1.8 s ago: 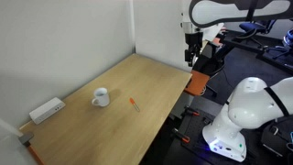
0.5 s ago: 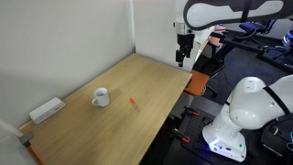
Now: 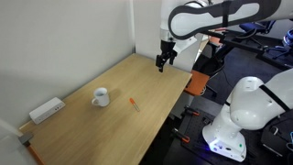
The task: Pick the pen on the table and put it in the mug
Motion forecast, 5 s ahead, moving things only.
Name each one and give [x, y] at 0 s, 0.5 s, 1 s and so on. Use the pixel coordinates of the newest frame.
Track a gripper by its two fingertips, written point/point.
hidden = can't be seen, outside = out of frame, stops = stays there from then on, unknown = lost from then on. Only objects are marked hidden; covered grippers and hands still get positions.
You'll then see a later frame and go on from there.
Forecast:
gripper: [170, 64]/[161, 71] [158, 73]/[147, 77] [152, 80]/[141, 84] [151, 81]/[140, 84] [149, 82]/[138, 86] [144, 88]/[134, 92] [140, 92]/[129, 96] [138, 95]/[127, 98] [138, 96]/[128, 100] [137, 96]/[128, 101] [136, 97]/[128, 101]

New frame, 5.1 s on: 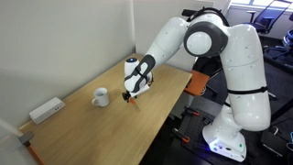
pen with orange cap: [134, 104] [135, 104] [134, 104] [132, 103] [130, 98] [127, 92] [124, 88] hidden hidden hidden hidden
gripper: [135, 98]/[128, 102] [133, 99]/[130, 101] [132, 99]/[130, 100] [128, 98]/[127, 99] [126, 91]/[125, 92] [124, 84]/[122, 85] [122, 81]/[120, 82] [118, 77]/[116, 78] [116, 73]/[114, 74] [113, 72]/[111, 73] [113, 72]/[111, 73]

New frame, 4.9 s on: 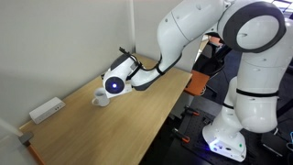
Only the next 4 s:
pen with orange cap: hidden hidden [105, 79] [100, 82] [100, 84] hidden hidden hidden hidden
gripper: [113, 73]/[111, 73] [112, 69]/[110, 70] [103, 72]/[101, 73] [98, 75]/[96, 76] [97, 77]/[95, 77] [100, 76]/[91, 79] [101, 74]/[87, 78] [102, 68]/[87, 71] [106, 64]/[90, 66]

